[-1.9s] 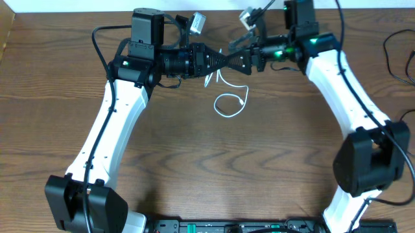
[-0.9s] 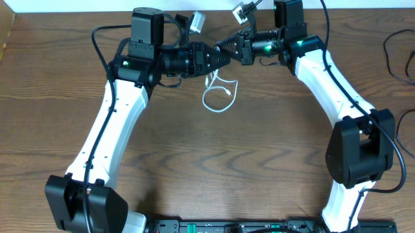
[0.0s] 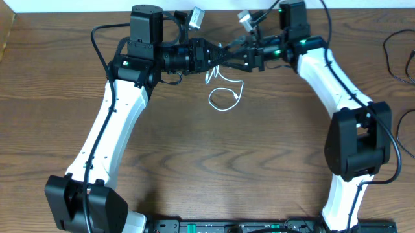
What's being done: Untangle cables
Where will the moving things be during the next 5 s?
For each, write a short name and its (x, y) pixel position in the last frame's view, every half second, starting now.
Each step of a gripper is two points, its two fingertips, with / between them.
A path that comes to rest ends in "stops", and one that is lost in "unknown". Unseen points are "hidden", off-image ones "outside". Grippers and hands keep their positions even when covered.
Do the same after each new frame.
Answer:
white cable: (224, 84) (228, 79) (232, 74) (254, 62) (346, 32) (399, 63) (406, 36) (391, 38) stops
robot's left gripper: (229, 55)/(230, 55) (229, 55)/(230, 55) (220, 60)/(232, 57) (180, 75)/(199, 71) (173, 74)/(192, 70) (171, 74)/(191, 70) (171, 73)/(190, 68) (171, 73)/(190, 68) (169, 73)/(192, 68) (166, 73)/(196, 67) (166, 73)/(196, 67)
robot's right gripper: (220, 63)/(218, 55) (208, 55)/(208, 55) (216, 51)/(216, 51) (244, 55)/(244, 55) outside outside outside (401, 21)/outside (389, 27)/outside (332, 23)/(366, 26) (320, 53)/(361, 49)

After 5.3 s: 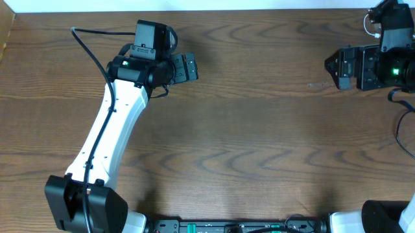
robot's left gripper: (166, 73)/(196, 67) (166, 73)/(196, 67) (166, 73)/(196, 67) (166, 73)/(196, 67) (166, 73)/(196, 67) (166, 73)/(196, 67) (165, 73)/(196, 67) (154, 83)/(186, 78) (124, 70)/(158, 65) (114, 109)/(148, 108) (119, 125)/(153, 125)
robot's right gripper: (326, 64)/(369, 59) (328, 60)/(372, 55) (322, 67)/(365, 60) (309, 115)/(348, 108) (305, 130)/(342, 123) (302, 134)/(338, 127) stops

